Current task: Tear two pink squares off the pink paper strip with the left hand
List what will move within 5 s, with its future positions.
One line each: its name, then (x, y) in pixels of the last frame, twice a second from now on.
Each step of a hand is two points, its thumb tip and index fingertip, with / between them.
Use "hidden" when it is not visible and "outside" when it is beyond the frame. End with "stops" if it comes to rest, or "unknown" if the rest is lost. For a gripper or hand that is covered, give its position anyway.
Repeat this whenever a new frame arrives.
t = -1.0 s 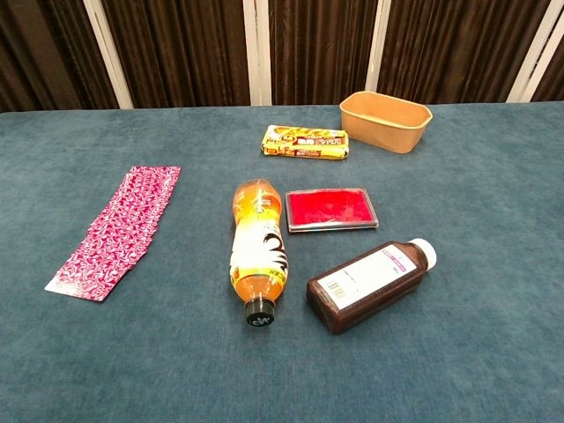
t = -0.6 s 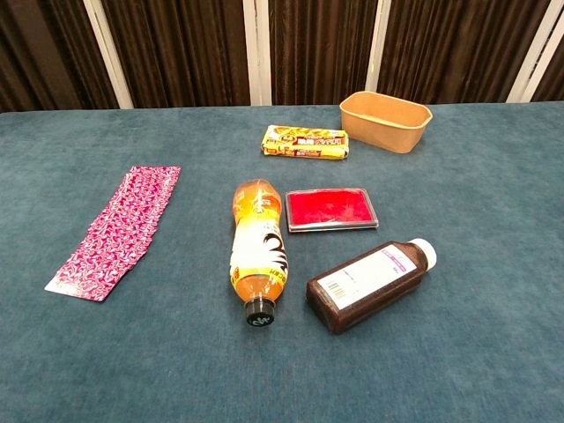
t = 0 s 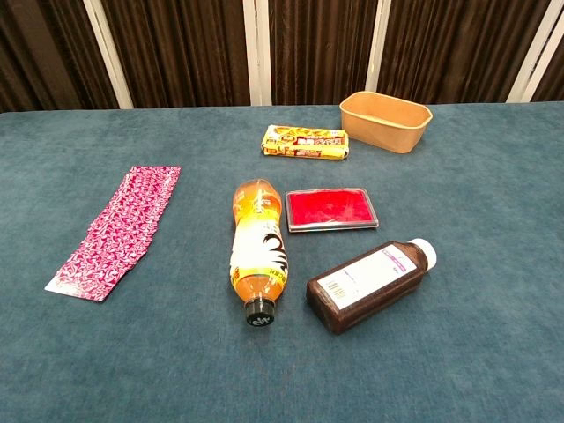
pink patterned paper square: (87, 277) (87, 277) (87, 277) (87, 277) (87, 277) (85, 279) (78, 288) (61, 304) (50, 315) stops
left robot hand: outside outside (0, 260)/(34, 228) (0, 275)/(61, 244) (17, 295)/(80, 265) (23, 308)/(84, 277) (14, 319)/(77, 287) (1, 336)/(61, 302) (0, 335)/(52, 304) (0, 306)/(57, 277) (18, 286)/(77, 259)

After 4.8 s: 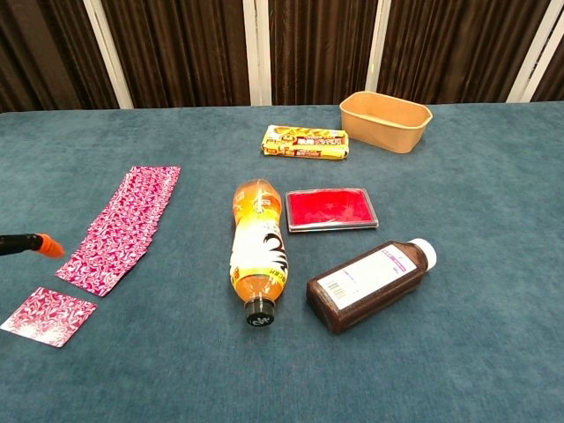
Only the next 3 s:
pink patterned paper square: (96, 269) (97, 270) (87, 270) (50, 265) (24, 265) (11, 266) (11, 266)
left robot hand: (0, 284)/(63, 255) (44, 290)/(98, 266) (37, 294)/(92, 268) (7, 289)/(58, 263) (0, 283)/(30, 258) (0, 255)/(10, 228) (0, 216)/(3, 188)

